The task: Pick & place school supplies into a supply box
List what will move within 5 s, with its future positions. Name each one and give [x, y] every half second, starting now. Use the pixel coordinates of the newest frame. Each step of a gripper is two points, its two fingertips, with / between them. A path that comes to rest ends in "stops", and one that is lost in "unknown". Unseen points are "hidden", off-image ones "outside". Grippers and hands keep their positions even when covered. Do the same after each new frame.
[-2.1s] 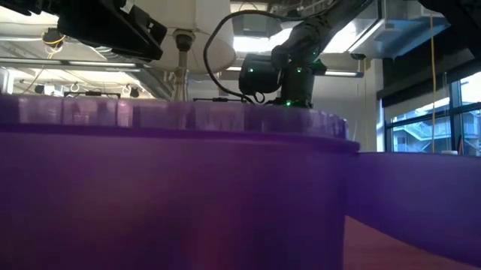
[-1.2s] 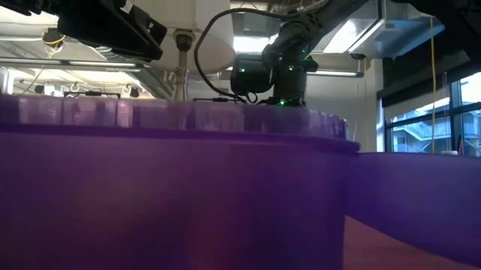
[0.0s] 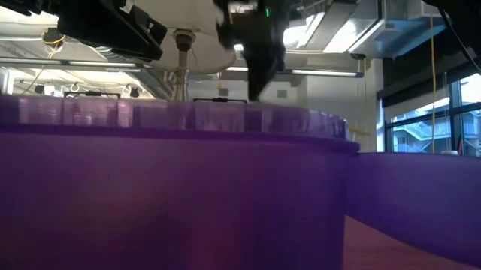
purple translucent supply box: [222, 187] [222, 187] [222, 187] [222, 187] [222, 187] [218, 192] [215, 196] stops
yellow pencil: [304, 118] [272, 34] [191, 29] [191, 42] [202, 52] [215, 86] hidden hidden hidden hidden hidden
robot's left gripper: [159, 54]/[148, 49] [157, 57]/[145, 53] [154, 67]/[143, 63] stops
robot's right gripper: [252, 98]/[252, 98] outside outside outside outside [201, 58]/[199, 58] [238, 107]/[214, 95] [291, 20]/[266, 19] [352, 93]/[351, 93] [372, 152]/[374, 152] [377, 165]/[378, 165]

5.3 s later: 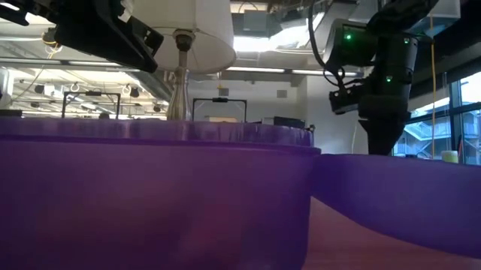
light blue marker: hidden hidden hidden hidden hidden [273, 79] [213, 39] [180, 118] [184, 108] [191, 86] hidden
robot's left gripper: [154, 67]/[143, 64] [154, 67]/[143, 64] outside [133, 21]/[127, 13] [133, 21]/[127, 13] [133, 21]/[127, 13] [133, 23]/[127, 14] [133, 23]/[127, 15] [132, 26]/[126, 19] stops
robot's right gripper: [370, 164]/[372, 164] [377, 180]/[379, 177] [380, 185]/[380, 184] [379, 184]/[380, 184] [366, 164]/[366, 164] [277, 56]/[275, 57] [198, 22]/[195, 19] [198, 122]/[195, 118] [206, 124]/[202, 119] [224, 137]/[219, 131] [245, 159]/[233, 148]

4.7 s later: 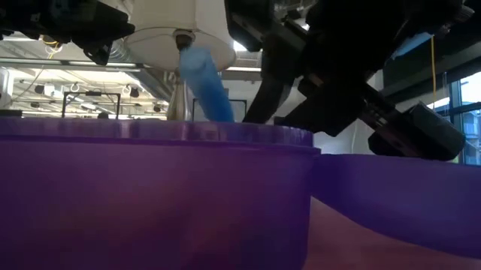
blue-handled scissors: hidden hidden hidden hidden hidden hidden hidden hidden hidden [288, 112] [246, 42]
robot's right gripper: [238, 152]/[232, 146] [237, 153]/[221, 137] [274, 84]/[276, 82] [348, 145]/[353, 143] [338, 155]/[344, 155] [336, 154]/[348, 153] [334, 157]/[348, 157] [342, 182]/[356, 178] [345, 179]/[347, 178] [319, 140]/[317, 138] [249, 36]/[243, 35]

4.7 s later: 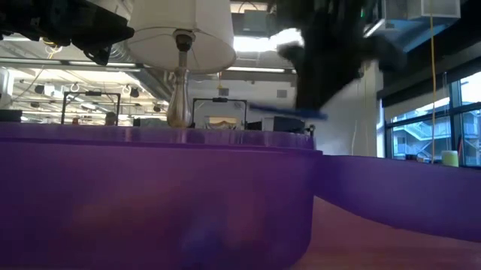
blue-handled scissors: [288, 112] [225, 8] [187, 64] [169, 93] hidden hidden hidden hidden hidden hidden hidden
robot's left gripper: [132, 30]/[125, 23] [132, 30]/[125, 23] [131, 32]/[125, 26] [131, 34]/[125, 28] [131, 34]/[125, 28] [131, 35]/[125, 29] [131, 34]/[125, 28] [83, 80]/[71, 69] [79, 156]/[67, 148] [95, 184]/[86, 178] [99, 184]/[90, 178]
robot's right gripper: [304, 117]/[299, 115] [231, 29]/[223, 26] [235, 117]/[223, 109] [237, 119]/[224, 112] [233, 152]/[219, 145] [239, 156]/[219, 146] [243, 114]/[227, 106] [379, 111]/[362, 111] [432, 109]/[412, 115] [371, 109]/[365, 113] [318, 89]/[311, 102]

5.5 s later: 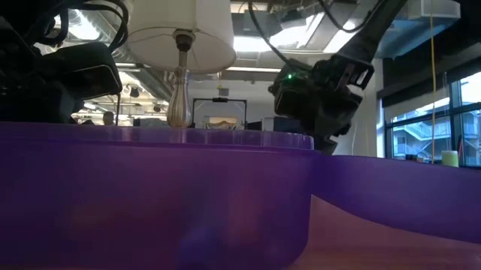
purple translucent supply box: [212, 198] [212, 198] [212, 198] [212, 198] [211, 198] [210, 198] [212, 198] [217, 197] [222, 197] stops
robot's left gripper: [99, 184]/[90, 178] [99, 184]/[91, 178] [100, 184]/[92, 178] [102, 183]/[94, 178] [102, 183]/[95, 178] [103, 183]/[95, 178] [107, 178]/[97, 173] [121, 154]/[113, 144] [146, 120]/[136, 111] [156, 124]/[147, 116] [163, 144]/[155, 139]
robot's right gripper: [313, 131]/[307, 145] [313, 136]/[305, 154] [316, 130]/[303, 171] [305, 138]/[294, 177] [315, 134]/[298, 181] [343, 142]/[322, 193] [341, 142]/[322, 193] stops

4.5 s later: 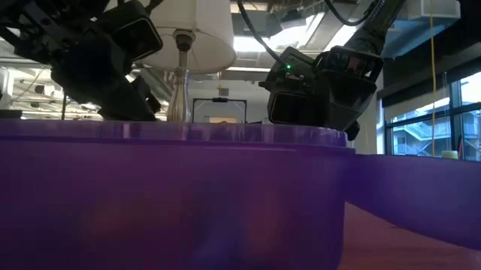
purple translucent supply box: [222, 197] [222, 197] [219, 194] [214, 186] [210, 165] [210, 101] [225, 94] [225, 91] [224, 89] [214, 83] [203, 79]
robot's left gripper: [156, 124]/[147, 116] [163, 144]/[155, 139] [159, 152]/[153, 147] [158, 153]/[153, 148] [157, 155]/[152, 149] [155, 157]/[150, 151] [153, 159]/[149, 154] [152, 161]/[147, 155] [152, 160]/[147, 155] [152, 160]/[147, 155] [146, 165]/[142, 160]
robot's right gripper: [339, 143]/[320, 193] [339, 143]/[319, 193] [376, 125]/[359, 187] [425, 98]/[416, 170] [436, 75]/[424, 146] [463, 47]/[449, 128] [468, 24]/[455, 108] [453, 76]/[436, 148] [409, 101]/[384, 164] [457, 43]/[430, 129] [438, 23]/[402, 110]

